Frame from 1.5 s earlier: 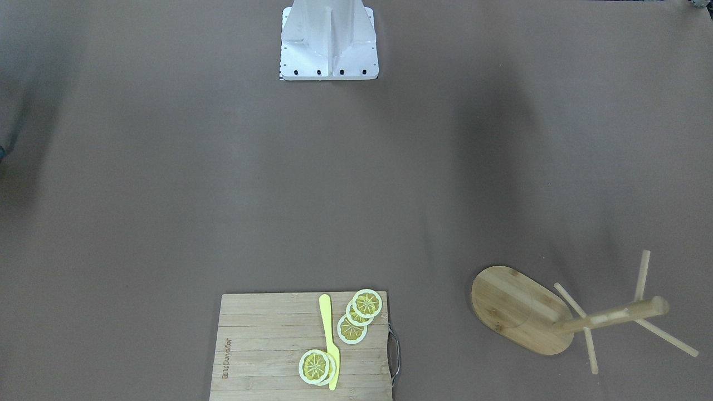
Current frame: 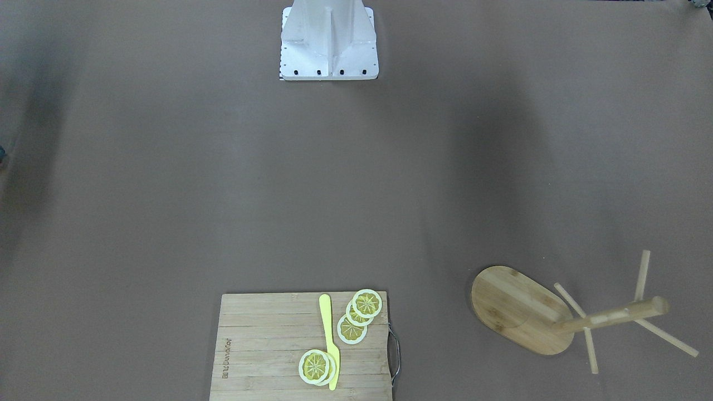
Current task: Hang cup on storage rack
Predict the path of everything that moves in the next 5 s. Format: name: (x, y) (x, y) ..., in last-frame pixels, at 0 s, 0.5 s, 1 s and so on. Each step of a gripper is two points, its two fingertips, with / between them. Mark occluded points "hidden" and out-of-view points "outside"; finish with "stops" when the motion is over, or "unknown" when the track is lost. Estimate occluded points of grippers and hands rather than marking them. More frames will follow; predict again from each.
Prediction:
blue mug with yellow interior: (1, 154) (1, 154) (1, 154) hidden hidden hidden (2, 164) (7, 185) (17, 206) (100, 197) (206, 188)
robot's right gripper: outside outside outside outside outside outside outside outside outside (78, 184)/(77, 183) (192, 170)/(191, 169)

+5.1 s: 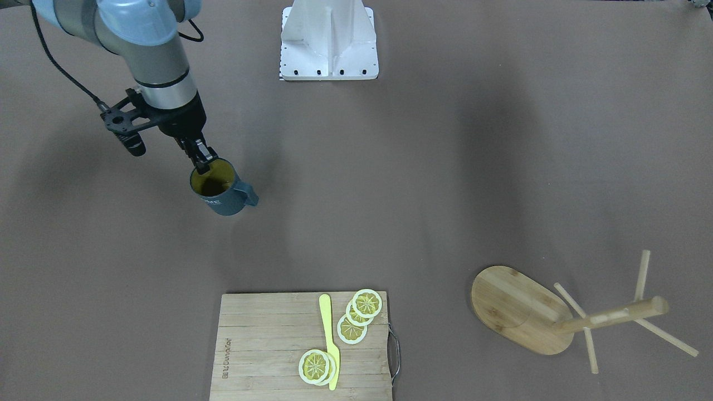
blue mug with yellow interior: (221, 187) (272, 193) (323, 199) (347, 201) stops
robot's left gripper: outside outside outside outside outside outside outside outside/(684, 114) (612, 166)/(574, 135) (496, 190)/(462, 159) (450, 207)/(418, 176)
robot's right gripper: (203, 171)/(202, 170) (270, 191)/(269, 189) (318, 183)/(317, 182) (342, 178)/(342, 177) (342, 181)/(340, 178) (344, 191)/(335, 178) (332, 205)/(308, 174) (265, 203)/(235, 175) (165, 214)/(125, 193) (58, 209)/(10, 201) outside

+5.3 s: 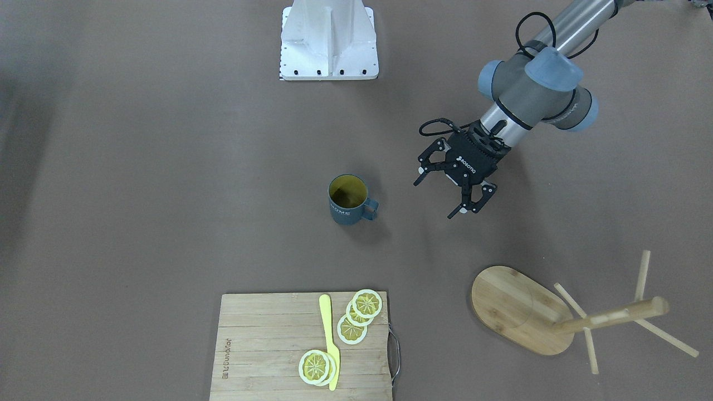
robot's left gripper: (447, 216)/(417, 186) (430, 216)/(401, 189) (411, 218)/(384, 193) (401, 222)/(373, 199) (390, 226)/(366, 206) (387, 227)/(365, 210) (385, 227)/(364, 210) (376, 226)/(358, 212) (371, 225)/(357, 213) (367, 224)/(356, 214) (361, 221)/(356, 218)

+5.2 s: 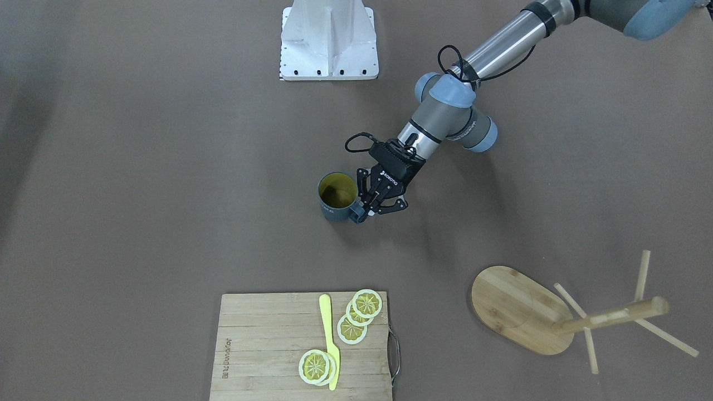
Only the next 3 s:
blue mug with yellow interior: (339, 197) (341, 204) (345, 219) (349, 235) (403, 269) (457, 303) (512, 337)
robot's left gripper: (359, 221)/(357, 220) (362, 228)/(360, 227) (353, 223)/(352, 222) (352, 232)/(351, 232) (384, 264)/(385, 264) (424, 291)/(426, 292) (466, 318)/(468, 319)

